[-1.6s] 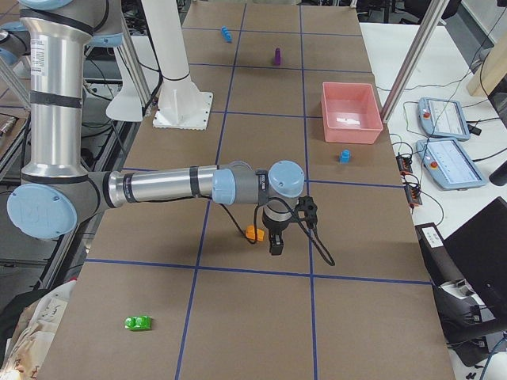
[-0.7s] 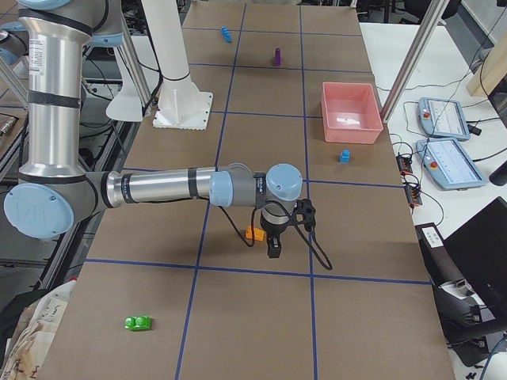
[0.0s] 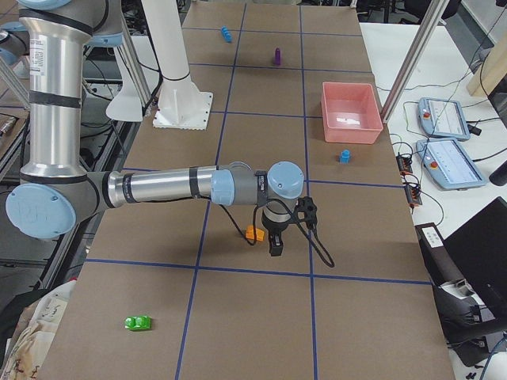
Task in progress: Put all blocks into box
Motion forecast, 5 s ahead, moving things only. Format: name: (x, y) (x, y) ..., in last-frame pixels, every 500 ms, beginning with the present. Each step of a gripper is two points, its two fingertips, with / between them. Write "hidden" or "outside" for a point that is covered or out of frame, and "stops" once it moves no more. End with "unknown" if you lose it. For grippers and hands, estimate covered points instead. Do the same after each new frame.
orange block: (254, 234) (254, 234) (254, 233) (254, 233) (254, 233) (262, 221) (281, 188) (303, 157) (331, 127) (358, 99) (344, 104)
robot's left gripper: outside (278, 2)/(276, 7) (277, 14)/(277, 19) (276, 17)/(277, 21) (276, 17)/(277, 22) (276, 18)/(276, 23) (276, 24)/(279, 29) (274, 35)/(281, 41) (271, 45)/(280, 51) (273, 46)/(283, 51) (275, 50)/(286, 55)
robot's right gripper: (269, 225)/(273, 251) (267, 217)/(272, 243) (260, 214)/(264, 237) (251, 221)/(254, 243) (254, 222)/(256, 243) (253, 223)/(252, 236) (268, 198)/(267, 205) (311, 144)/(309, 151) (352, 104)/(348, 109) (358, 98)/(353, 105) (362, 89)/(352, 104)

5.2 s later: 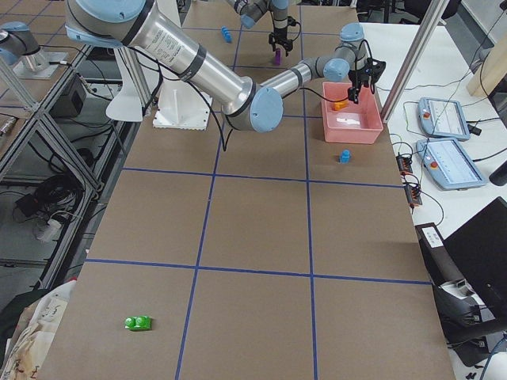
purple block: (277, 56) (277, 56) (280, 57) (284, 59) (302, 54) (324, 51) (348, 53) (352, 65) (355, 84) (357, 103) (360, 119)
small blue block: (345, 156) (345, 156) (345, 156) (345, 156) (345, 156) (345, 156) (345, 156) (345, 155) (343, 140) (342, 125) (341, 113)
robot's left gripper: (274, 51)/(286, 55) (274, 51)/(285, 55) (274, 53)/(283, 56) (281, 57)/(286, 58) (298, 53)/(304, 54) (326, 48)/(333, 49) (346, 52)/(354, 52) (349, 64)/(356, 64) (345, 69)/(357, 69) (333, 56)/(350, 56) (297, 33)/(307, 36)
robot's right gripper: (365, 88)/(356, 103) (366, 89)/(357, 105) (371, 103)/(363, 119) (374, 125)/(367, 140) (362, 140)/(356, 155) (355, 147)/(349, 162) (350, 150)/(345, 163) (348, 154)/(345, 161) (360, 144)/(358, 149) (368, 106)/(365, 112) (344, 94)/(339, 103)

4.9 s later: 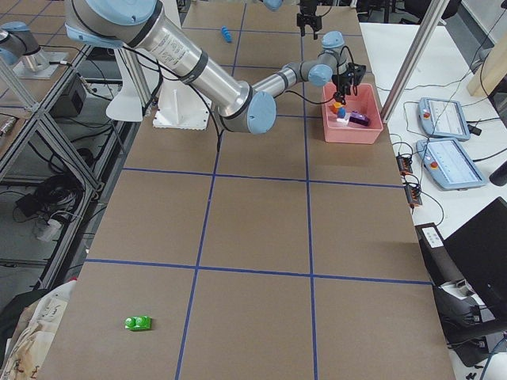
long blue block: (227, 34) (227, 34) (227, 34) (227, 34) (227, 34) (227, 34) (227, 34) (227, 34) (226, 38) (243, 42) (270, 46)
robot's left gripper: (304, 37)/(316, 40) (275, 20)/(277, 25) (259, 13)/(252, 19) (250, 14)/(240, 18) (245, 20)/(233, 21) (237, 28)/(224, 28) (233, 31)/(222, 32) (228, 34)/(218, 35) (225, 39)/(221, 39) (236, 47)/(232, 47) (268, 50)/(266, 51)
robot's right gripper: (348, 97)/(344, 105) (323, 85)/(315, 100) (300, 113)/(293, 130) (280, 140)/(274, 158) (260, 161)/(259, 181) (249, 174)/(248, 194) (244, 180)/(244, 201) (233, 194)/(234, 215) (221, 227)/(225, 251) (205, 251)/(205, 278) (179, 280)/(178, 309)

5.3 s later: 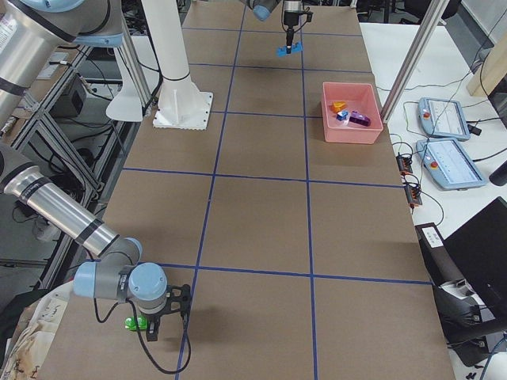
long blue block: (289, 49) (316, 55) (336, 62) (347, 76) (340, 101) (334, 119) (334, 119) (333, 118) (332, 118) hidden hidden
green block: (138, 323) (139, 323) (146, 318) (173, 300) (240, 250) (301, 193) (335, 135) (344, 117) (341, 120) hidden hidden
robot's left gripper: (290, 52)/(289, 54) (312, 57)/(314, 58) (337, 64)/(339, 66) (347, 78)/(350, 80) (344, 81)/(349, 86) (334, 58)/(340, 63) (326, 29)/(328, 34) (322, 5)/(319, 12) outside/(310, 6) outside/(300, 4) outside/(290, 3)
robot's right gripper: (157, 303)/(154, 333) (136, 313)/(130, 343) (137, 315)/(134, 330) (165, 299)/(163, 310) (241, 250)/(240, 261) (310, 175)/(309, 184) (340, 125)/(339, 132) (344, 108)/(343, 114) (346, 100)/(341, 113) (338, 117)/(333, 134) (307, 170)/(308, 191)

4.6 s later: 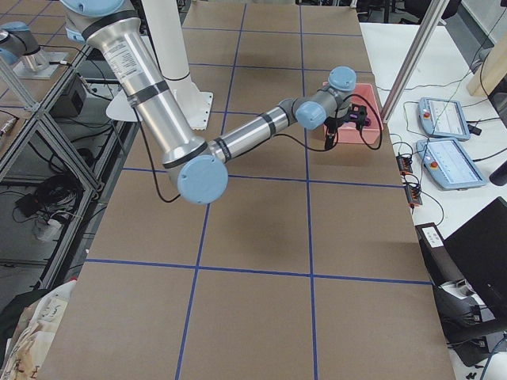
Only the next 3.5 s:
robot's left gripper: outside/(297, 3) outside/(288, 2) outside/(283, 0) stops
robot's right gripper: (332, 127)/(329, 145) (297, 187)/(299, 209) (272, 227)/(275, 254) (270, 232)/(274, 258) (273, 229)/(278, 256) (264, 237)/(267, 264) (264, 236)/(266, 263) (265, 233)/(268, 261)

